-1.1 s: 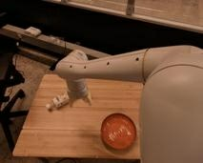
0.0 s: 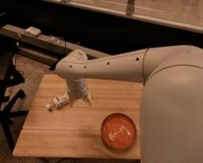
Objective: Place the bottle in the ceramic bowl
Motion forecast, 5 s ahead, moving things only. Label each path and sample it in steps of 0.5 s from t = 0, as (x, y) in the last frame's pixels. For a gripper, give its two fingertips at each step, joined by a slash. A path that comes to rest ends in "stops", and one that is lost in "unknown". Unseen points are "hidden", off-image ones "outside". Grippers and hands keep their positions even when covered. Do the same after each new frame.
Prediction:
small bottle with white cap: (62, 100) (62, 100) (62, 100) (62, 100) (62, 100) (62, 100) (62, 100) (62, 100) hidden hidden (74, 100)
robot's right gripper: (72, 107)/(92, 105) (72, 107)/(92, 105) (72, 107)/(92, 105) (69, 105)/(88, 103) (60, 100)/(77, 98) (58, 99)/(75, 97) (54, 97)/(70, 95) (51, 97)/(67, 94) (51, 100)/(67, 95) (56, 101)/(71, 97) (63, 102)/(78, 99)

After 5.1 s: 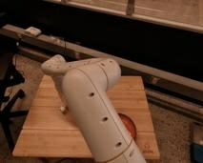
small bottle with white cap: (74, 100) (74, 99) (73, 99) (70, 99) (68, 99) (73, 105) (88, 116) (102, 126) (110, 130) (111, 130) (112, 131)
robot's right gripper: (64, 102)/(79, 100) (67, 100)/(82, 100) (67, 98)/(82, 100) (68, 100)/(76, 100) (69, 98)/(70, 98) (73, 102)/(74, 102) (88, 112)/(89, 112) (105, 125)/(106, 125) (107, 127)/(121, 133) (104, 123)/(126, 132) (104, 123)/(126, 132)

